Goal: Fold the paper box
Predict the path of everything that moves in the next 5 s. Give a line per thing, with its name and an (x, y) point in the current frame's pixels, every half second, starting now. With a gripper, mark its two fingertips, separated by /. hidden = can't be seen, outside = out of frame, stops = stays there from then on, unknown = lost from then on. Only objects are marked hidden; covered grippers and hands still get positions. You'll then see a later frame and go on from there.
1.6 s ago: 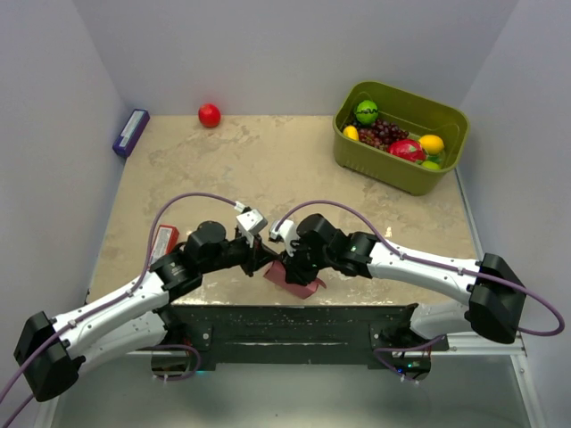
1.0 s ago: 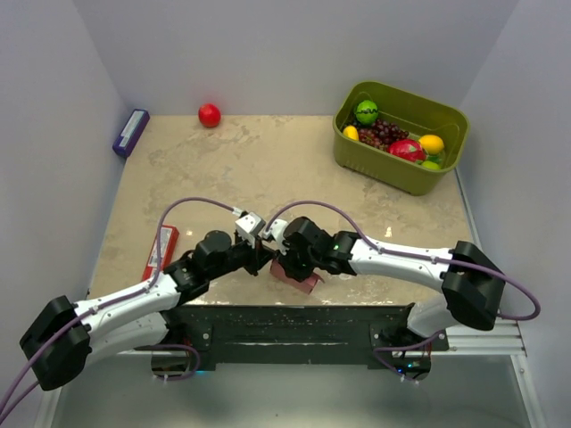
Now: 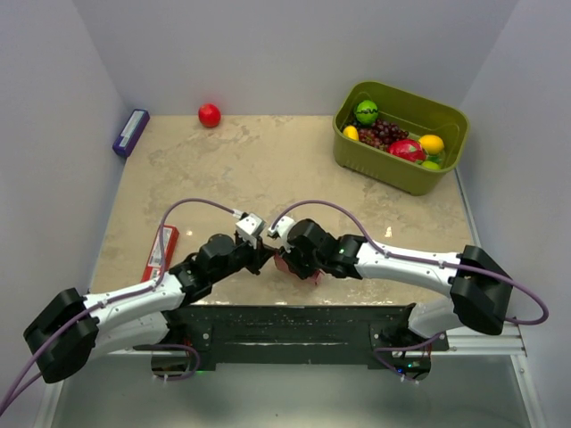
pink paper box: (298, 269) (298, 270) (298, 270) (298, 270) (298, 270) (298, 270) (303, 271) (313, 272) stops
robot's left gripper: (275, 250)/(275, 250) (277, 252)/(277, 252) (276, 252)/(276, 252) (275, 251)/(275, 251) (277, 251)/(277, 251) (276, 253)/(276, 253) (284, 251)/(284, 251) (293, 252)/(293, 252) stops
robot's right gripper: (293, 266)/(297, 262) (294, 268)/(298, 263) (292, 269)/(296, 264) (292, 269)/(296, 264) (292, 270)/(296, 265) (292, 270)/(296, 265) (297, 269)/(301, 264) (301, 270)/(316, 257) (319, 262)/(341, 252) (327, 270)/(344, 264) (335, 279)/(344, 276)

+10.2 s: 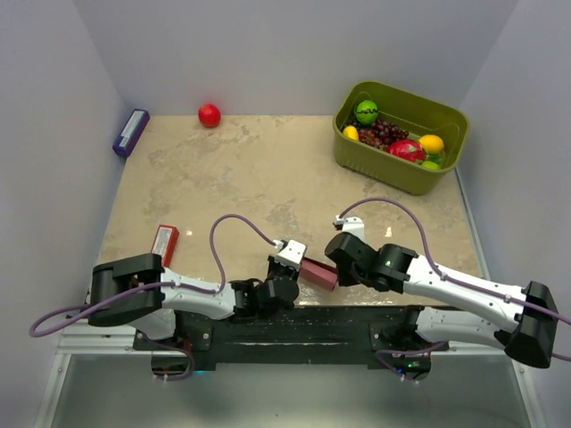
robot's right gripper: (340, 273)/(340, 273) (341, 273)/(341, 273) (342, 274)/(342, 274) (342, 274)/(342, 274) (342, 274)/(342, 274) (341, 274)/(341, 274) (342, 274)/(342, 274) (342, 272)/(342, 272) (342, 274)/(342, 274) (336, 279)/(344, 279) (334, 267)/(356, 274)

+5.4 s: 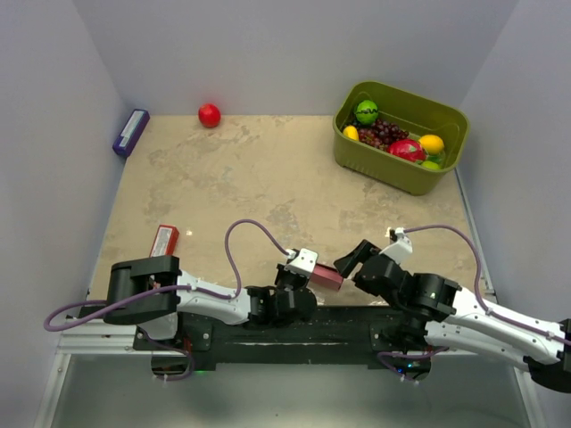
robot's right gripper: (336, 262)/(355, 273) (331, 265)/(350, 278) (331, 265)/(349, 279) (331, 265)/(346, 280) (332, 266)/(344, 278) (333, 265)/(343, 276) (333, 263)/(342, 273) (332, 261)/(340, 271) (331, 260)/(339, 269) (331, 259)/(338, 268) (327, 262)/(343, 271)

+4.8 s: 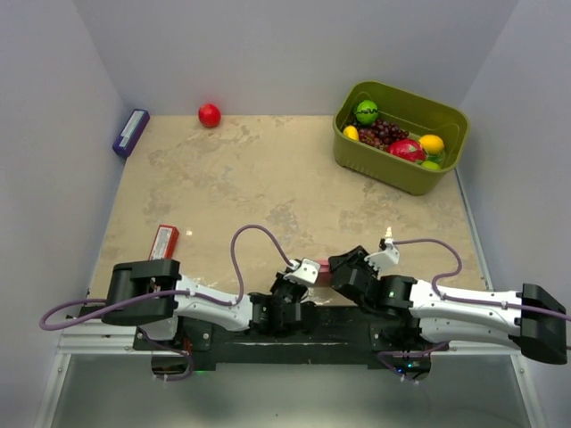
robot's left gripper: (293, 269)/(293, 269) (299, 271)/(299, 271) (306, 272)/(306, 272) stops
robot's right gripper: (331, 259)/(339, 267) (334, 261)/(352, 269) (349, 270)/(360, 272) (352, 271)/(358, 272) (352, 273)/(359, 274) (354, 275)/(358, 275) (355, 274)/(358, 274) (355, 273)/(358, 274) (357, 273)/(357, 273) (356, 276)/(356, 276) (356, 278)/(356, 278)

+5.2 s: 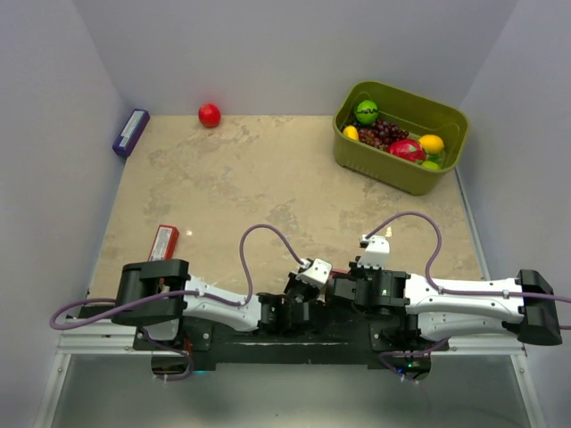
pink paper box: (332, 281) (331, 283) (327, 284) (325, 283) (324, 283) stops
robot's left gripper: (308, 273)/(309, 273) (296, 271)/(307, 277) (287, 273)/(308, 285) (281, 279)/(306, 295) (269, 262)/(292, 274) (278, 256)/(301, 264) (288, 258)/(308, 263) (292, 266)/(307, 268) (298, 272)/(305, 272) (299, 275)/(306, 275) (300, 277)/(306, 277)

